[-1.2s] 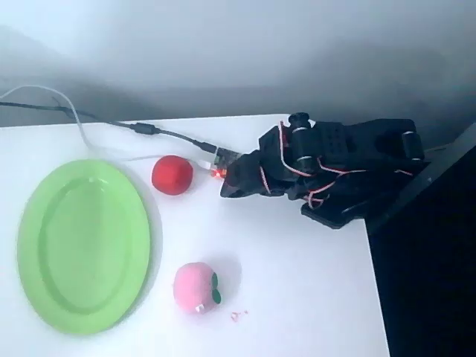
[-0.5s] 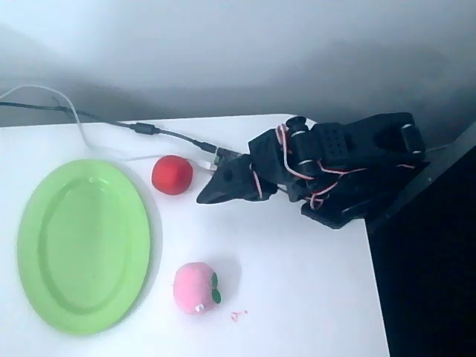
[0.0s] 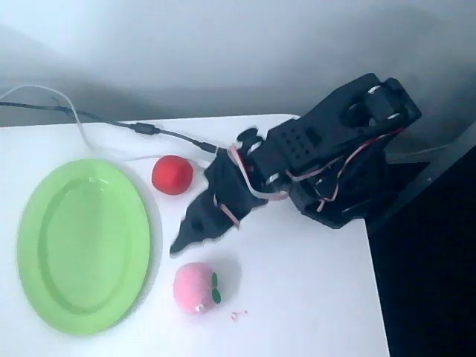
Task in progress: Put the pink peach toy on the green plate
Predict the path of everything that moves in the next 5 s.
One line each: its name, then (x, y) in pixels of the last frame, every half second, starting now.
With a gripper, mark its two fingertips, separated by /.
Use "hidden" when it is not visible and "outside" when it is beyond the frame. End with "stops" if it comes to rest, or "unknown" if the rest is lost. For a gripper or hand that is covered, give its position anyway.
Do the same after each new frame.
pink peach toy: (196, 288) (196, 286) (196, 283) (184, 289) (173, 294) (166, 294) (162, 290) (152, 289) (153, 284) (138, 268) (117, 251)
gripper: (142, 253)/(185, 258) (153, 340)/(208, 326) (167, 334)/(213, 319) (165, 338)/(207, 324) (165, 339)/(175, 335) (168, 336)/(168, 336) (155, 350)/(204, 338) (123, 356)/(173, 342) (100, 316)/(149, 305) (111, 318)/(121, 315) (94, 278)/(103, 276)

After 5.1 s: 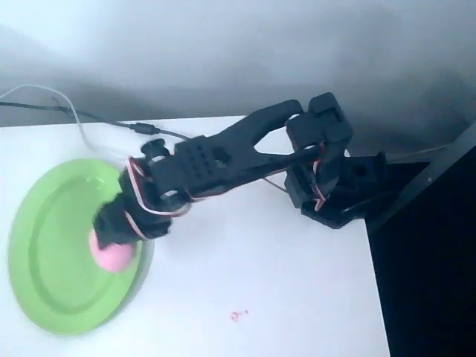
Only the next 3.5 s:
pink peach toy: (113, 247) (83, 240) (88, 236) (99, 241) (106, 245) stops
gripper: (70, 260)/(80, 259) (35, 248)/(44, 247) (34, 237)/(55, 235) (31, 234)/(97, 227) (36, 197)/(88, 201) (154, 169)/(154, 169) (196, 182)/(196, 182) (218, 191)/(218, 191)

